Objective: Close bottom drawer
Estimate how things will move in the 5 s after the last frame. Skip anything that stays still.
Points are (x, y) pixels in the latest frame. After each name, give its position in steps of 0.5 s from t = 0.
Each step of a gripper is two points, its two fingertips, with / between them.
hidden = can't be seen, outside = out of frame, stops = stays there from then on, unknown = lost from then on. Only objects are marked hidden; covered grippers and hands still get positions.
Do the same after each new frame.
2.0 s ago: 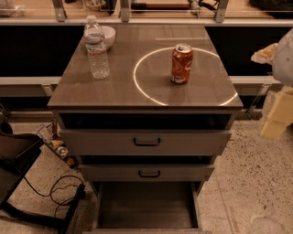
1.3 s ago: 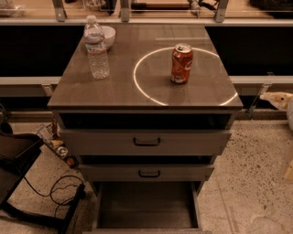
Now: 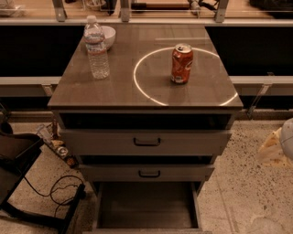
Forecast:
robot gripper with yellow fingers: (259, 154)/(265, 164) (257, 160)/(263, 171) (250, 183)/(255, 192) (240, 193)/(245, 202) (231, 204)/(235, 212) (222, 212)/(225, 220) (211, 217)/(215, 225) (200, 224)/(204, 232) (193, 228)/(197, 232) (187, 230)/(191, 232) outside

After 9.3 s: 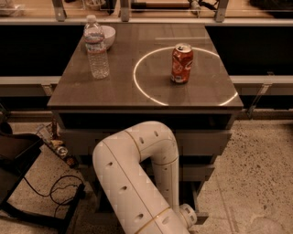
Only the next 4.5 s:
grey drawer with black handle: (147, 203) (147, 203) (146, 201) (144, 199) (142, 197) (142, 196) (141, 196) (141, 195) (141, 193) (141, 190)
robot gripper with yellow fingers: outside outside outside (148, 219)/(155, 224) (147, 218)/(154, 223) (148, 216)/(154, 222) (149, 214)/(156, 220) (149, 213)/(156, 218) (149, 208)/(155, 213) (148, 203)/(155, 208)

